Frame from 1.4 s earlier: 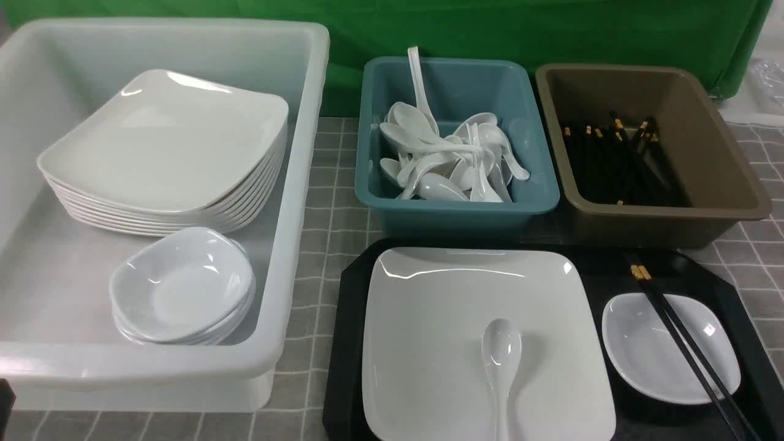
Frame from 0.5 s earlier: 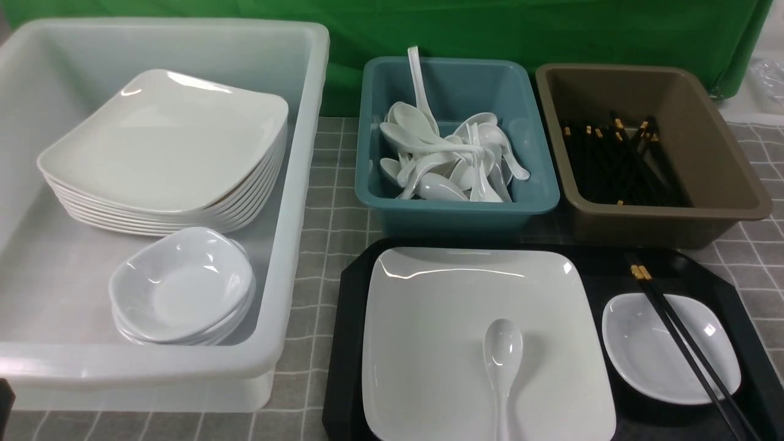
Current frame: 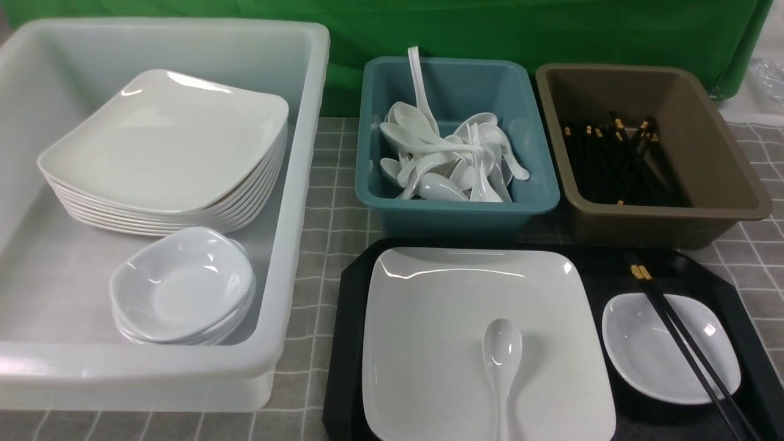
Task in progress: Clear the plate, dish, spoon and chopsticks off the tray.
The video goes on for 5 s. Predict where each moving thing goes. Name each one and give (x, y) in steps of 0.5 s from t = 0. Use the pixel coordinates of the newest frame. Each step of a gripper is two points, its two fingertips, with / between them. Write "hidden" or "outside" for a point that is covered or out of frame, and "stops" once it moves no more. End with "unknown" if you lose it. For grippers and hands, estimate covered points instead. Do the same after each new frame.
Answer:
black chopsticks: (691, 348) (691, 348) (691, 348) (691, 348) (691, 348) (691, 348) (681, 349) (675, 348) (681, 347) (644, 184) (640, 114)
robot's left gripper: outside outside outside outside (118, 355)/(120, 355) (177, 296)/(179, 298) (191, 284)/(193, 286) (191, 285)/(194, 287) (192, 285)/(195, 287) (209, 154)/(212, 156) (223, 97)/(226, 99)
robot's right gripper: outside outside outside outside outside (712, 330)/(723, 326) (663, 350)/(705, 341) (660, 355)/(692, 346) (671, 354)/(683, 350) (619, 236)/(631, 233) (631, 80)/(643, 81)

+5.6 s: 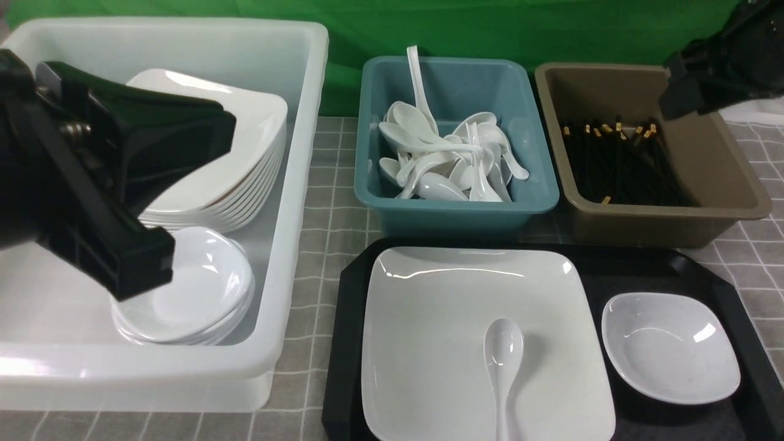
small white dish: (671, 348) (671, 348) (671, 346) (668, 339) (423, 113) (194, 194) (186, 227) (179, 261) (175, 282) stops
robot's left gripper: (216, 123)/(218, 125) (207, 134)/(209, 136) (207, 142)/(210, 144) (209, 155)/(211, 157) outside outside outside outside outside (182, 332)/(184, 334) (435, 385)/(437, 386)
robot's right gripper: (660, 116)/(693, 111) (666, 398)/(685, 369) (631, 408)/(650, 376) (637, 374)/(644, 363) (426, 146)/(431, 138) (140, 237)/(143, 230) (149, 258)/(153, 248) (136, 302)/(147, 274) (187, 255)/(201, 216) (608, 79)/(616, 72) outside

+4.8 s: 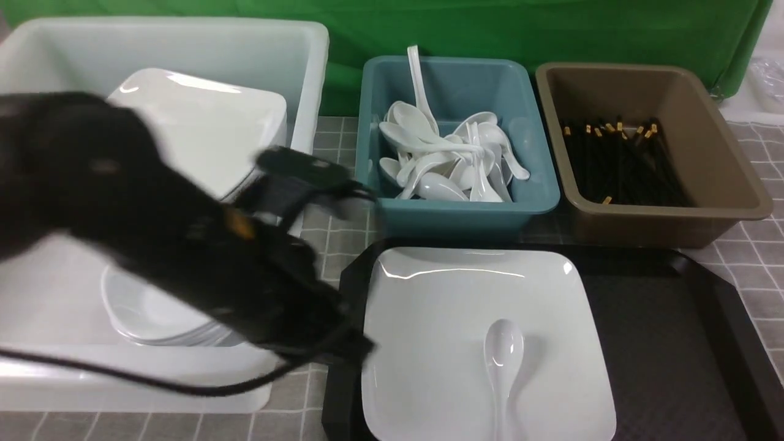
white spoon: (503, 374) (503, 374) (503, 375) (511, 258) (471, 161) (437, 148) (435, 142) stops
white square plate: (485, 347) (485, 347) (485, 347) (485, 347) (485, 347) (485, 347) (485, 347) (485, 347) (485, 347) (486, 341) (505, 339)
robot's left gripper: (342, 350)/(343, 351) (488, 401)/(510, 414) (472, 407)/(517, 435) (495, 375)/(503, 382) (441, 93)/(452, 98) (416, 90)/(442, 106) (400, 407)/(398, 426) (403, 403)/outside (408, 412)/outside (405, 415)/outside (441, 438)/outside

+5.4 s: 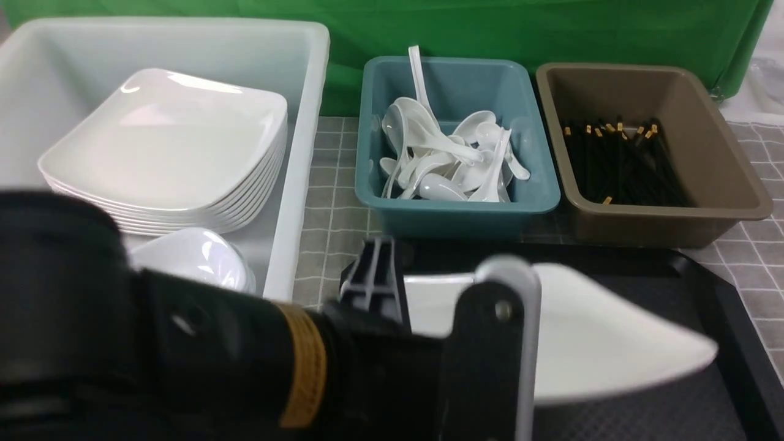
white square plate: (521, 337) (251, 31) (146, 88) (165, 123) (165, 132) stops
robot's left gripper: (438, 393)/(437, 398) (233, 87)/(235, 92) (156, 134)/(157, 137) (187, 164)/(188, 167) (182, 169)/(201, 208) (189, 96)/(202, 104) (51, 195)/(53, 196) (118, 319)/(120, 320) (137, 375)/(138, 376) stops

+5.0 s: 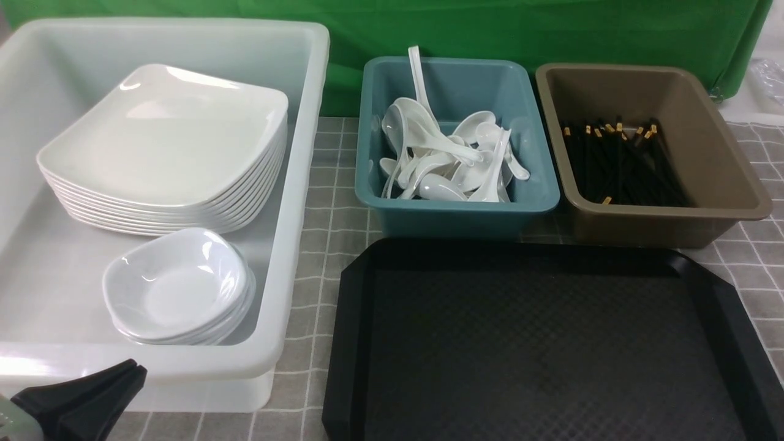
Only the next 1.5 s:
robot's left gripper: (137, 375)/(138, 376) (26, 337)/(28, 338) (5, 394)/(6, 394) (4, 394)/(6, 394)

